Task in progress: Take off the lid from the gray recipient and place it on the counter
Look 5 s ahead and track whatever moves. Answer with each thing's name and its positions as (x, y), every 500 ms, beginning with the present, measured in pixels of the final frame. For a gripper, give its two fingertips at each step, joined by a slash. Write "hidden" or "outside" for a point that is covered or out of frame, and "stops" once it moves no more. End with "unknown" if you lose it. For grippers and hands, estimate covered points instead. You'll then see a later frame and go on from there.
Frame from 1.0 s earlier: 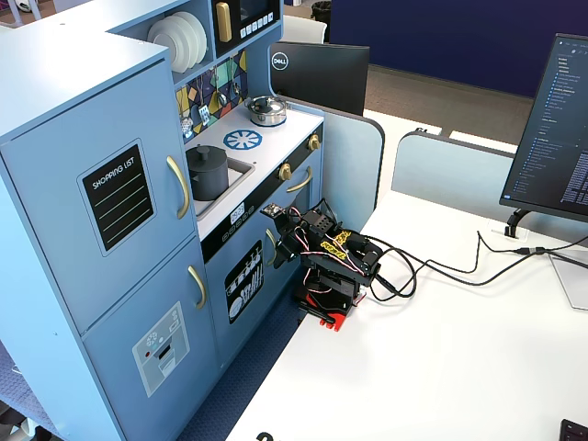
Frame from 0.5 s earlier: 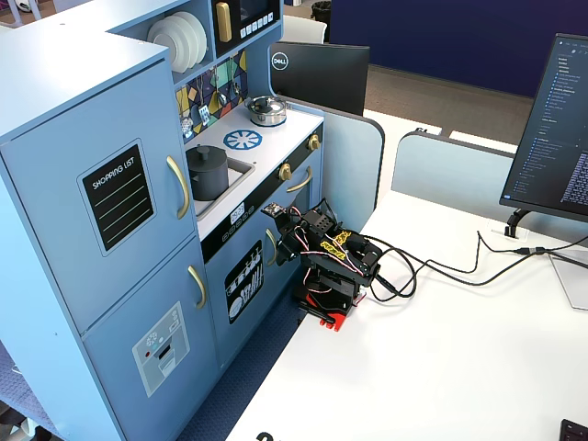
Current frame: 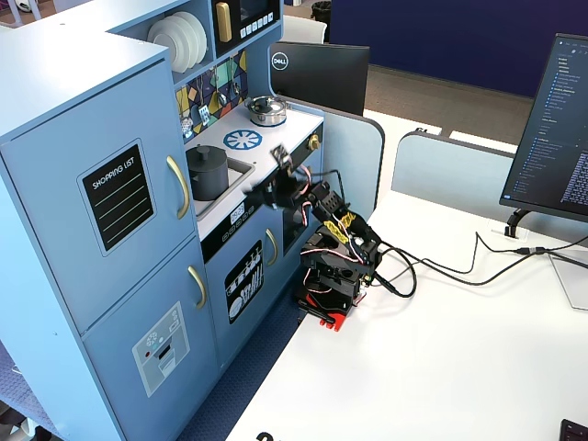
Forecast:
gray pot lid: (206, 157) (206, 157) (206, 157) (206, 157) (206, 157) (208, 146) (249, 130) (263, 131) (259, 142) (256, 151) (256, 151)
black robot gripper: (243, 202)/(243, 192) (216, 165)/(229, 152) (203, 161)/(220, 147) (194, 164)/(206, 151) (194, 162)/(198, 155) (199, 149)/(202, 143) (243, 127)/(247, 124) (256, 127)/(262, 124) (250, 140)/(257, 136) (247, 153)/(255, 147) (256, 164)/(261, 158)

